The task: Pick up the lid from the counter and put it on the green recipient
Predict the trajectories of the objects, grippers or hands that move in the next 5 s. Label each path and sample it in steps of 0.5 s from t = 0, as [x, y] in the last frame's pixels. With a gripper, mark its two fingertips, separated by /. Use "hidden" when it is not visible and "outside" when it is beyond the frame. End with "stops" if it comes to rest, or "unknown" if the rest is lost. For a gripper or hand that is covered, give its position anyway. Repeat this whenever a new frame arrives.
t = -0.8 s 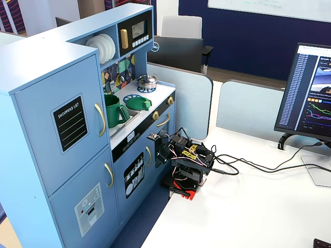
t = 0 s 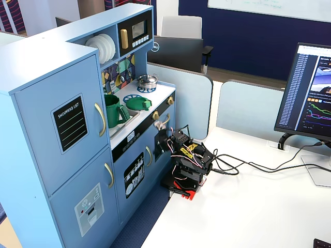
green lid: [138, 104] [138, 104] [138, 104] [138, 104] [136, 102] [127, 95] [118, 88] [111, 92] [109, 97] stops
black robot gripper: [156, 159]/[157, 157] [147, 133]/[153, 131] [140, 111]/[149, 108] [138, 106]/[148, 103] [136, 102]/[145, 100] [130, 95]/[138, 92] [124, 88]/[131, 85] [117, 92]/[123, 89] [115, 95]/[121, 92] [118, 98]/[125, 93] [122, 101]/[131, 94]

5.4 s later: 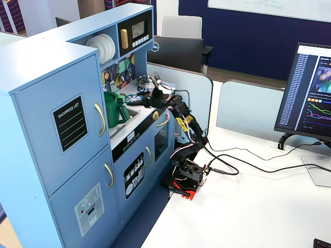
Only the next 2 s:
black robot gripper: [126, 104]/[136, 95] [143, 144]/[146, 141] [154, 166]/[155, 165] [156, 169]/[157, 167] [156, 169]/[157, 167]

